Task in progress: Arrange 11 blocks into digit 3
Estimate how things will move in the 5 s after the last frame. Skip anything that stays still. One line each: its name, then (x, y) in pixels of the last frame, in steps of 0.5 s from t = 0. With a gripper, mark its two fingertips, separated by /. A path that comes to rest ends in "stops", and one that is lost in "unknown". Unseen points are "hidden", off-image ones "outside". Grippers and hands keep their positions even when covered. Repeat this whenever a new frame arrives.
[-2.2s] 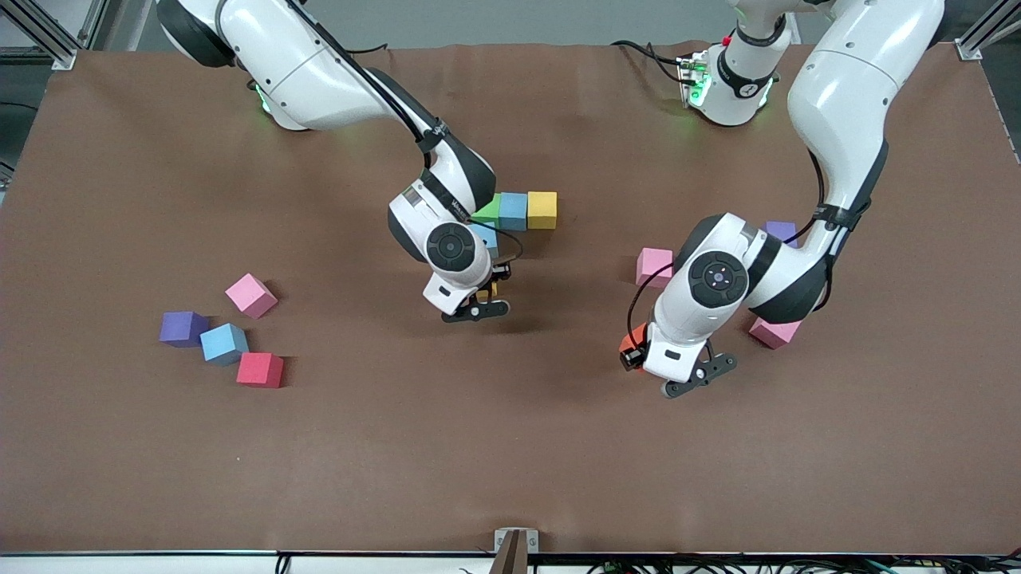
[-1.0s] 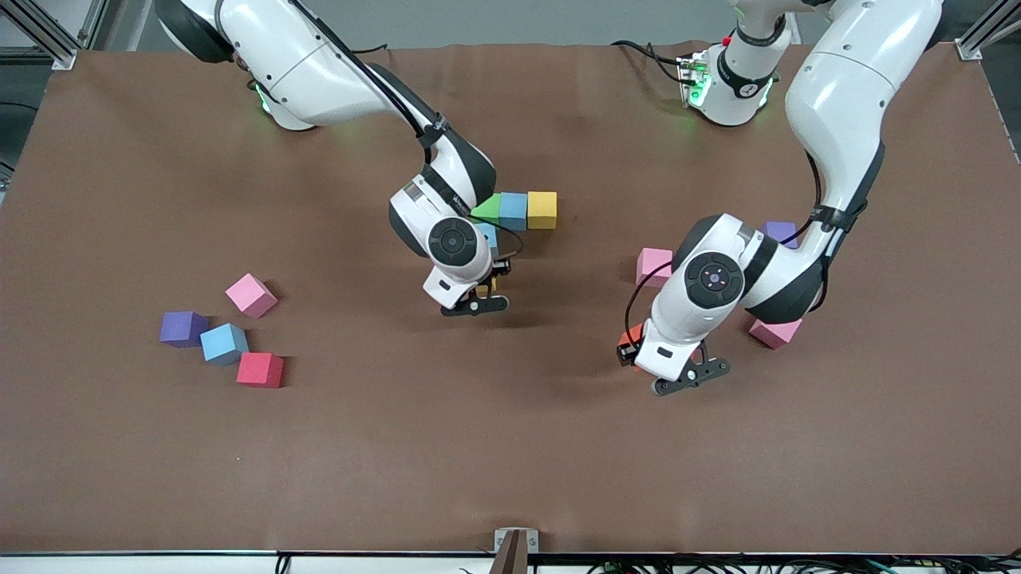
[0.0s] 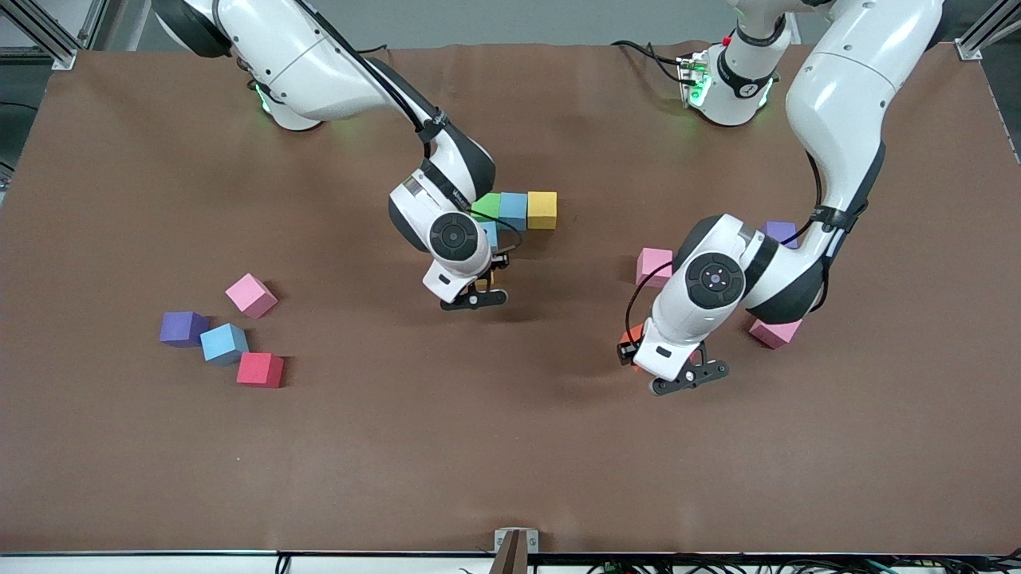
orange block: (641, 346) (641, 346) (641, 346) (641, 346) (641, 346) (641, 346) (641, 346) (641, 346) (641, 346) (641, 346) (609, 328)
robot's left gripper: (632, 361)/(658, 353) (632, 360)/(658, 353) (632, 360)/(658, 353) (632, 360)/(658, 353) (632, 360)/(658, 353) (631, 360)/(658, 353) (632, 360)/(658, 352) (633, 359)/(659, 353) (633, 359)/(659, 353) (632, 359)/(658, 353) (609, 349)/(632, 337)
robot's right gripper: (465, 269)/(489, 266) (465, 265)/(489, 262) (465, 265)/(489, 262) (466, 266)/(490, 263) (472, 274)/(496, 269) (471, 274)/(495, 268) (469, 272)/(493, 266) (470, 269)/(493, 264) (466, 267)/(496, 261) (462, 273)/(502, 266) (404, 298)/(449, 301)

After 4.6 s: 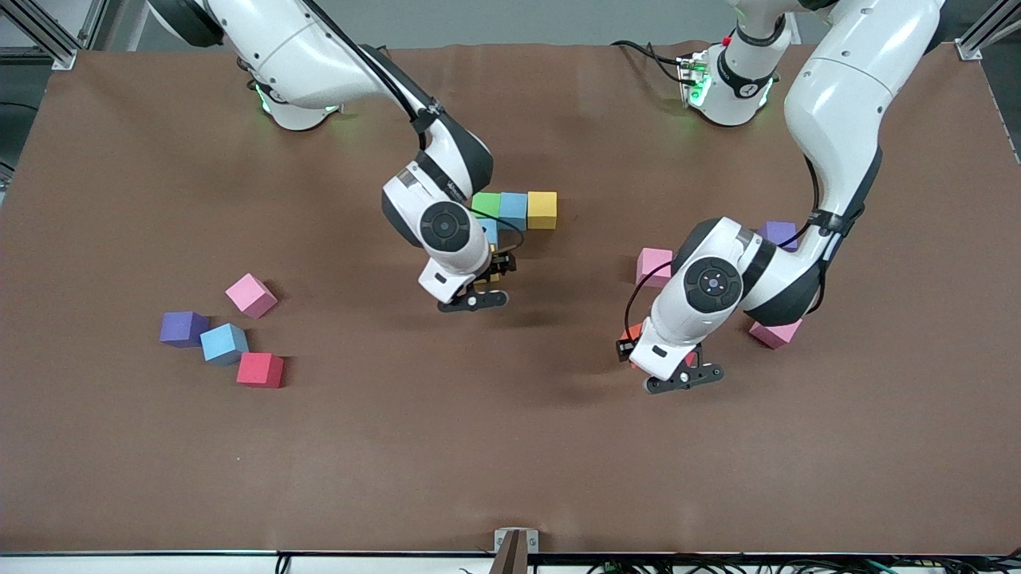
orange block: (641, 346) (602, 324) (564, 302) (538, 283) (525, 267) (520, 264) (517, 263) stops
robot's left gripper: (631, 358)/(657, 352) (599, 346)/(621, 332) (561, 319)/(575, 300) (540, 299)/(544, 276) (529, 281)/(531, 258) (523, 278)/(527, 256) (522, 278)/(526, 257) (519, 277)/(523, 256) stops
robot's right gripper: (458, 276)/(500, 271) (383, 306)/(428, 311) (270, 338)/(310, 358) (209, 330)/(247, 356) (191, 310)/(229, 338) (187, 321)/(225, 346) (187, 344)/(233, 351) (214, 360)/(257, 365) (221, 364)/(264, 369) (231, 366)/(273, 367) (233, 370)/(275, 370)

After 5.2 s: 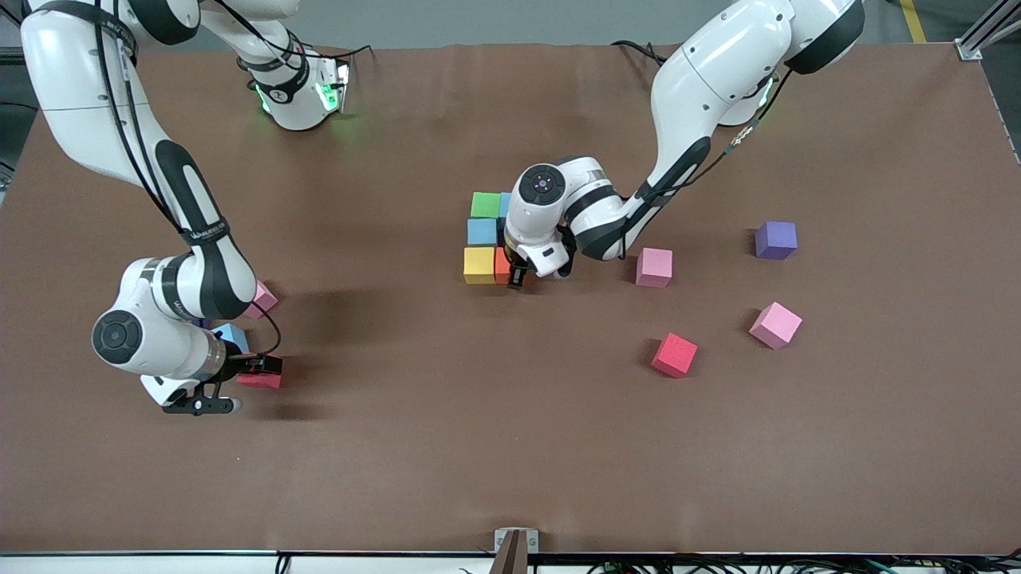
red block: (260, 370) (260, 370) (260, 370) (263, 370) (269, 373) (336, 365) (404, 341) (449, 322) (471, 314) stops
red block: (675, 354) (675, 354) (675, 354) (675, 354) (675, 354) (675, 354) (675, 354) (675, 354) (671, 352) (619, 327) (573, 291)
robot's left gripper: (514, 282)/(518, 260) (515, 290)/(521, 257) (512, 289)/(520, 253) (524, 286)/(534, 247) (642, 348)/(656, 306) (690, 367)/(708, 327) (679, 375)/(698, 336) (674, 375)/(693, 338) (675, 368)/(687, 345) (619, 340)/(626, 316) (577, 302)/(581, 279)
robot's right gripper: (235, 370)/(276, 369) (241, 368)/(282, 367) (248, 368)/(280, 367) (252, 369)/(277, 368) (259, 372)/(284, 370) (319, 371)/(344, 366) (401, 333)/(426, 333) (439, 315)/(464, 316) (462, 305)/(486, 305) stops

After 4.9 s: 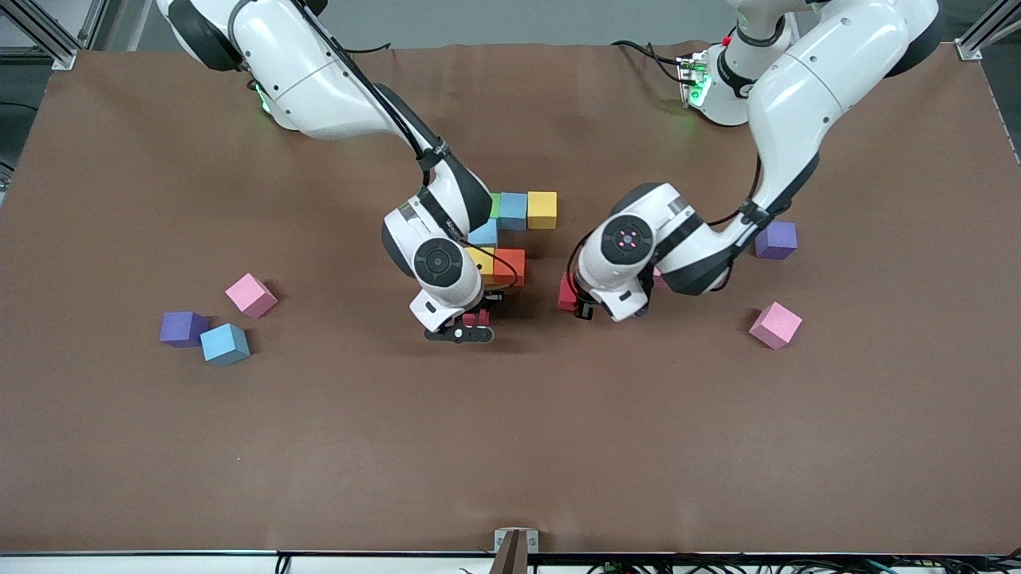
red block: (576, 293) (557, 278) (546, 271) (539, 266) stops
robot's left gripper: (579, 305)/(583, 281) (557, 287)/(559, 263) (550, 280)/(550, 257) (542, 277)/(543, 255) (543, 276)/(544, 254) (543, 276)/(544, 254) (541, 280)/(543, 245) (549, 282)/(551, 242) (617, 288)/(623, 244) (670, 297)/(694, 260) (645, 277)/(688, 267)

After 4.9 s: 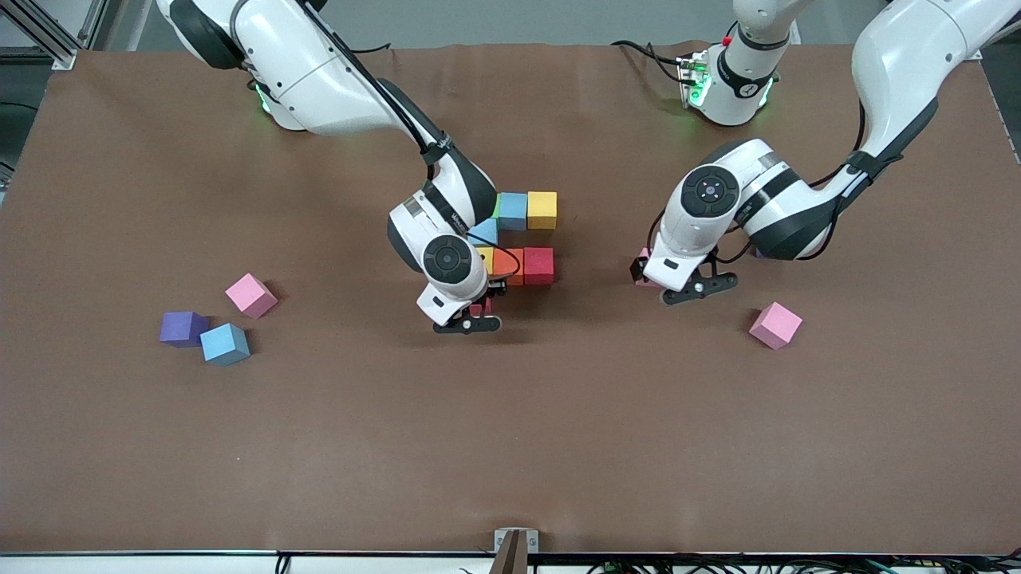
pink block: (654, 266) (654, 266) (654, 266) (654, 268) (658, 286) (674, 332) (683, 364) (684, 373) (684, 371) (683, 369) (721, 361)
robot's left gripper: (648, 278)/(691, 265) (642, 280)/(684, 278) (634, 273)/(675, 273) (636, 269)/(669, 269) (644, 285)/(668, 284) (664, 335)/(689, 331) (667, 369)/(692, 363) (677, 378)/(702, 371) (675, 376)/(701, 369) (671, 375)/(697, 368) (710, 370)/(738, 365)
robot's right gripper: (462, 294)/(489, 292) (454, 290)/(494, 288) (455, 282)/(499, 280) (373, 324)/(418, 333) (254, 343)/(290, 367) (195, 348)/(234, 363) (163, 360)/(207, 349) (183, 357)/(225, 341) (190, 359)/(231, 343) (199, 356)/(239, 340) (203, 357)/(242, 340)

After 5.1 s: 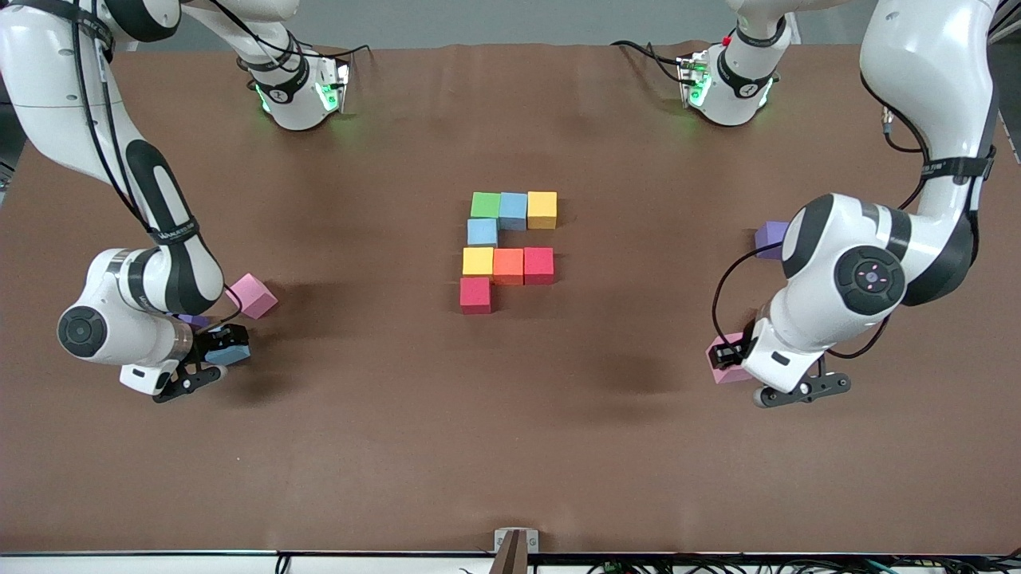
pink block: (732, 359) (766, 329) (783, 300) (774, 297) stops
light blue block: (225, 343) (225, 343) (225, 343) (225, 343) (228, 343) (233, 360) (319, 354) (400, 341) (445, 339) (462, 341) (469, 338)
robot's left gripper: (720, 365)/(748, 360) (754, 335)/(784, 332) (770, 305)/(801, 304) (760, 302)/(789, 300) stops
robot's right gripper: (207, 356)/(243, 340) (212, 352)/(245, 338) (211, 355)/(246, 341) (209, 358)/(248, 341) (219, 357)/(244, 345) (220, 374)/(247, 364) (305, 373)/(335, 369) (392, 346)/(420, 349) (432, 344)/(459, 349) (445, 348)/(472, 353) (453, 344)/(480, 349)

